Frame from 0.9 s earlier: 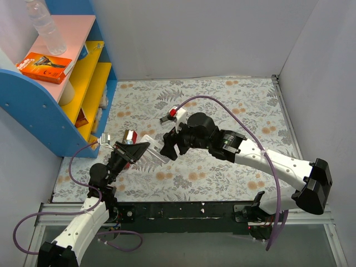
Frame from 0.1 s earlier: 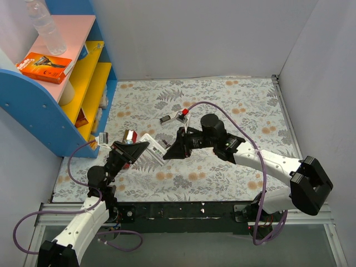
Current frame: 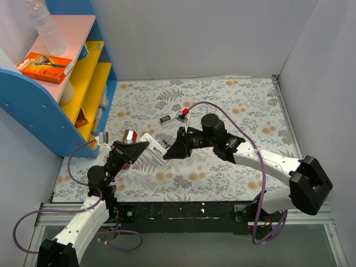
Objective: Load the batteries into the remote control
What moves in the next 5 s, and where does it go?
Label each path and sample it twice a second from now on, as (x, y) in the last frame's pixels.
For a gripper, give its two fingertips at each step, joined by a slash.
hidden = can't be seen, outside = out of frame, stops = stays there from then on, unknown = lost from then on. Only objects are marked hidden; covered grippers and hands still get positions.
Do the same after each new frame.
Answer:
white remote control: (155, 149) (157, 150) (163, 150) hidden hidden hidden hidden (210, 150) stops
robot's left gripper: (149, 141)/(149, 141) (150, 143)/(150, 143) (150, 146)/(152, 145) (120, 133)/(135, 129) (110, 137)/(127, 131) (108, 137)/(125, 131) (105, 138)/(122, 132) (104, 138)/(121, 132) (108, 138)/(125, 134) (123, 135)/(140, 131) (135, 123)/(153, 119)
robot's right gripper: (164, 156)/(165, 155) (161, 158)/(162, 155) (167, 156)/(168, 155) (201, 148)/(204, 146) (217, 151)/(219, 149) (204, 160)/(213, 151) (197, 142)/(214, 133) (219, 126)/(238, 124) (240, 126)/(260, 128) (242, 139)/(262, 142) (240, 140)/(260, 142)

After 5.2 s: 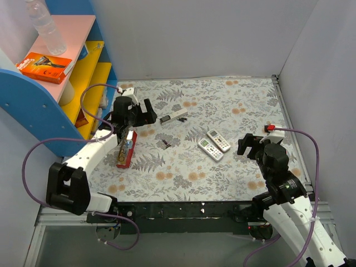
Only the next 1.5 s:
robot's left gripper: (138, 118)/(156, 115) (142, 118)/(160, 117) (120, 120)/(139, 116) (119, 122)/(138, 118)
robot's right gripper: (240, 140)/(259, 141) (238, 140)/(258, 141) (246, 138)/(266, 140) (249, 138)/(269, 139)

